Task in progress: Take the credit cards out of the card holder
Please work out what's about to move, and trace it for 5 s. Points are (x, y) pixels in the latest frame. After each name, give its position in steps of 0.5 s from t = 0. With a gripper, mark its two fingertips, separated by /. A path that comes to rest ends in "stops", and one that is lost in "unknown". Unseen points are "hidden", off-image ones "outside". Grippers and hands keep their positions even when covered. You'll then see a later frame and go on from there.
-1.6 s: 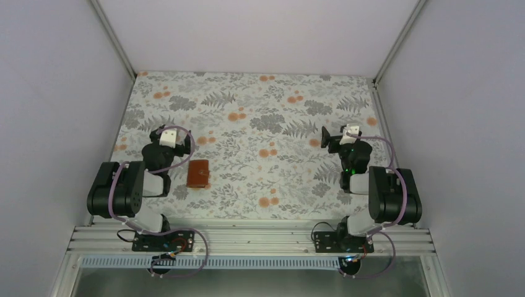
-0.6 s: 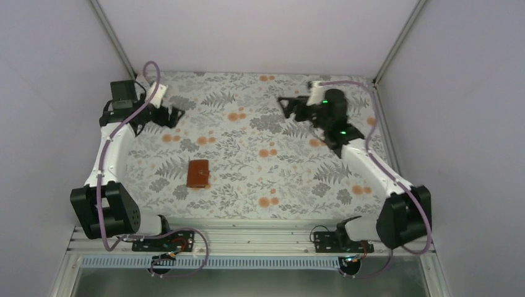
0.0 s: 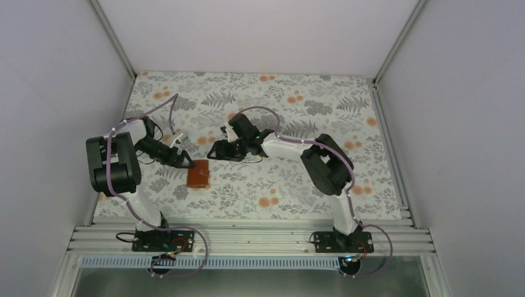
brown leather card holder: (198, 173) (196, 173) (201, 158) (216, 119) (220, 114) (217, 109) (211, 99) (210, 99) (210, 100) (215, 108) (220, 117)
robot's left gripper: (183, 164)/(195, 166) (190, 166)/(197, 167) (186, 153)/(193, 156) (194, 114)/(200, 129) (215, 113)/(216, 125) (214, 112)/(214, 114) (209, 103)/(210, 104) (207, 102)/(209, 103) (207, 102)/(209, 104) (211, 109)/(212, 110) (215, 121)/(216, 123)
robot's right gripper: (207, 157)/(220, 158) (199, 165)/(205, 167) (202, 156)/(203, 156) (227, 106)/(227, 106) (228, 106)/(229, 105) (237, 94)/(244, 90) (217, 99)/(226, 98) (214, 101)/(219, 100) (225, 100)/(225, 100) (243, 107)/(253, 102) (242, 116)/(248, 101)

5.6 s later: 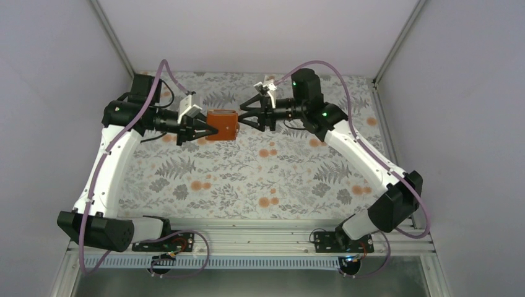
brown leather card holder: (222, 125) (222, 125) (224, 122) (232, 106) (223, 106) (218, 103) (212, 102) (212, 105) (210, 112) stops
robot's left gripper: (217, 127)/(217, 129) (218, 127)/(218, 129) (211, 108)/(219, 130) (209, 98)/(226, 118) (209, 96)/(227, 115) (198, 93)/(217, 108) (192, 93)/(211, 109) (189, 83)/(210, 98) (189, 90)/(207, 105) (208, 110)/(208, 110) (209, 107)/(209, 107)
robot's right gripper: (237, 119)/(240, 108) (228, 129)/(229, 119) (228, 122)/(229, 120) (232, 109)/(235, 109) (225, 106)/(227, 105) (221, 102)/(223, 102) (216, 102)/(219, 102) (218, 107)/(220, 107) (221, 112)/(223, 111) (221, 116)/(227, 109) (233, 123)/(245, 102)

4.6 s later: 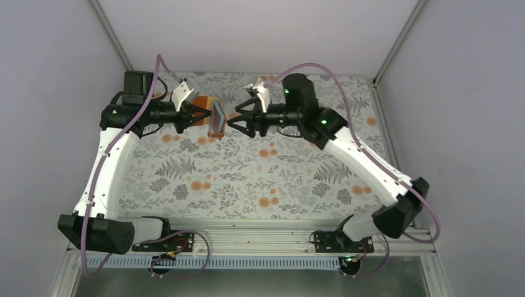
brown leather card holder: (208, 114) (208, 110) (210, 106) (215, 104) (217, 106) (217, 111) (219, 118) (222, 122) (223, 120) (238, 104) (242, 105)
red credit card: hidden hidden (219, 109) (224, 107) (225, 110) (224, 114) (227, 121) (231, 126) (230, 123) (246, 107) (249, 108)
robot's left gripper: (210, 111)/(210, 111) (207, 104)/(207, 104) (206, 103)/(206, 103) (206, 102)/(206, 103) (206, 94)/(223, 114) (195, 89)/(213, 106) (210, 106)/(215, 118) (217, 120)/(217, 120) (216, 119)/(216, 119) (201, 98)/(209, 112) (213, 108)/(218, 126)
robot's right gripper: (228, 122)/(236, 109) (228, 125)/(239, 104) (218, 115)/(232, 102) (217, 107)/(218, 106) (224, 107)/(226, 106) (221, 112)/(223, 111) (228, 120)/(229, 118) (236, 133)/(238, 123) (237, 128)/(237, 126) (247, 115)/(248, 114) (246, 119)/(248, 119)

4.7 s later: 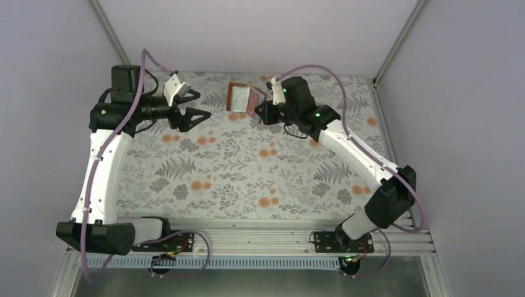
brown leather card holder: (247, 100) (238, 108) (229, 115) (221, 122) stops
red credit card: (255, 104) (244, 111) (234, 119) (225, 125) stops
robot's left gripper: (200, 95)/(210, 114) (221, 119)/(224, 130) (218, 120)/(219, 124) (217, 125)/(217, 125) (213, 126)/(213, 126) (212, 125)/(212, 125) (216, 125)/(217, 130) (219, 130)/(219, 130) (213, 123)/(213, 123) stops
robot's right gripper: (256, 109)/(258, 109) (233, 123)/(235, 122) (232, 128)/(233, 126) (231, 131)/(232, 129) (231, 131)/(232, 127) (232, 131)/(232, 129) (233, 133)/(233, 131) (234, 137)/(234, 135) (234, 136)/(235, 129) (234, 132)/(234, 130) (236, 136)/(236, 134)

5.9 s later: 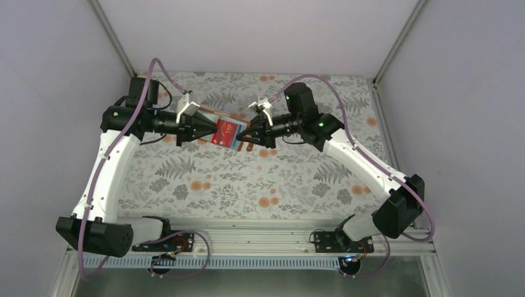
brown leather card holder: (224, 129) (224, 129) (223, 128) (225, 129) (225, 129) (233, 124) (236, 123) (235, 124) (252, 115) (269, 108) (268, 110)
red credit card: (226, 133) (225, 132) (222, 130) (225, 133) (225, 132) (222, 124) (226, 126) (223, 123) (226, 135) (230, 145) (229, 149)
robot's left gripper: (216, 126)/(216, 128) (216, 128)/(216, 128) (213, 125)/(213, 125) (214, 126)/(215, 131) (217, 128)/(217, 128) (214, 121)/(214, 121) (219, 122)/(220, 127) (219, 123)/(219, 123) (209, 129)/(209, 129) (228, 144)/(228, 144) (227, 148)/(227, 148)
robot's right gripper: (237, 138)/(237, 136) (237, 137)/(237, 135) (238, 137)/(238, 135) (239, 138)/(239, 136) (239, 139)/(240, 137) (249, 132)/(250, 130) (249, 135)/(249, 133) (250, 132)/(250, 131) (282, 111)/(284, 110) (279, 117)/(281, 117) (278, 118)/(279, 118)

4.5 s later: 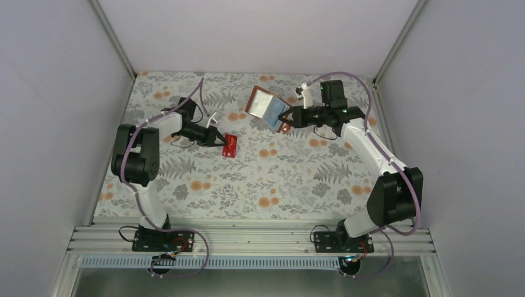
brown leather card holder: (269, 108) (268, 110) (267, 109) (269, 111) (272, 112) (273, 113) (273, 113) (272, 111) (257, 121) (232, 135) (229, 139)
red credit card: (230, 145) (229, 149) (220, 139) (207, 159) (211, 166) (212, 164) stops
robot's left gripper: (228, 143)/(228, 143) (227, 148)/(227, 148) (220, 136)/(220, 136) (208, 159)/(208, 159) (213, 166)/(213, 166) (215, 162)/(215, 162) (218, 156)/(218, 160) (225, 132)/(225, 144) (205, 92)/(212, 116) (216, 120)/(222, 141) (222, 132)/(222, 132)
robot's right gripper: (279, 117)/(281, 117) (278, 118)/(279, 118) (278, 117)/(279, 117) (279, 119)/(280, 118) (282, 121)/(283, 120) (283, 121)/(285, 121) (283, 121)/(285, 121) (282, 120)/(284, 120) (269, 128)/(270, 128) (244, 142)/(245, 141) (241, 137)/(243, 134)

